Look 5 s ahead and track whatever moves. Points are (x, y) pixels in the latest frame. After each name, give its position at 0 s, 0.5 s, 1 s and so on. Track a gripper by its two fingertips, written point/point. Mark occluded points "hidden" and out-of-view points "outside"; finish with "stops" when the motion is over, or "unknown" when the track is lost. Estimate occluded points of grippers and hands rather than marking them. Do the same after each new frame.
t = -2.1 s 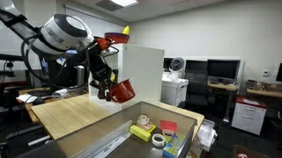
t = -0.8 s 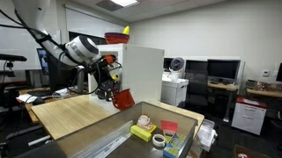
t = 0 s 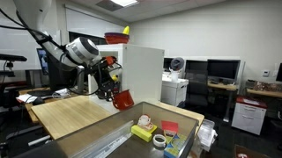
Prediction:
red mug: (123, 100) (122, 101) (119, 105) (117, 108) (117, 109) (118, 109) (118, 109) (118, 110) (119, 115) (117, 116) (115, 117)
gripper: (117, 104)/(116, 104) (117, 104)/(115, 105) (113, 108)/(112, 109) (112, 111)/(110, 112) (112, 112)/(111, 112) (112, 112)/(111, 112) (113, 112)/(112, 112) (113, 112)/(112, 112) (116, 111)/(108, 114) (117, 110)/(106, 114) (118, 109)/(105, 114)

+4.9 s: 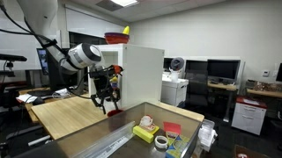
gripper: (117, 110)/(106, 114) (120, 107)/(103, 113) (120, 107)/(103, 114) (119, 109)/(103, 115) (122, 107)/(106, 113) (119, 108)/(103, 114) (117, 109)/(101, 114) (117, 109)/(101, 114) (117, 110)/(101, 115) (113, 107)/(98, 112) (111, 106)/(97, 111)

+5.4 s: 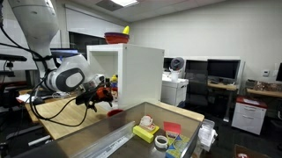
gripper: (111, 106)/(97, 111) (111, 106)/(97, 111) (110, 106)/(97, 111) (109, 105)/(96, 110) (108, 103)/(95, 106) (102, 92)/(90, 92) (105, 87)/(93, 86) stops

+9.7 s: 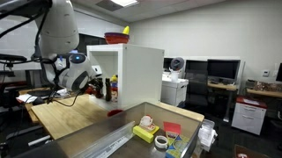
gripper: (98, 88)/(88, 84) (97, 87)/(86, 83) (98, 87)/(88, 82) (99, 87)/(89, 81) (96, 87)/(87, 80) (94, 87)/(85, 80) (93, 88)/(84, 81) stops

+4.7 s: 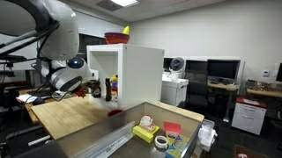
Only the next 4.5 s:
gripper: (92, 89)/(84, 81) (92, 89)/(84, 81) (92, 89)/(84, 81) (95, 90)/(87, 82) (97, 95)/(91, 87) (96, 99)/(92, 89) (94, 100)/(93, 90) (93, 103)/(94, 94) (95, 105)/(96, 96) (94, 108)/(95, 99)

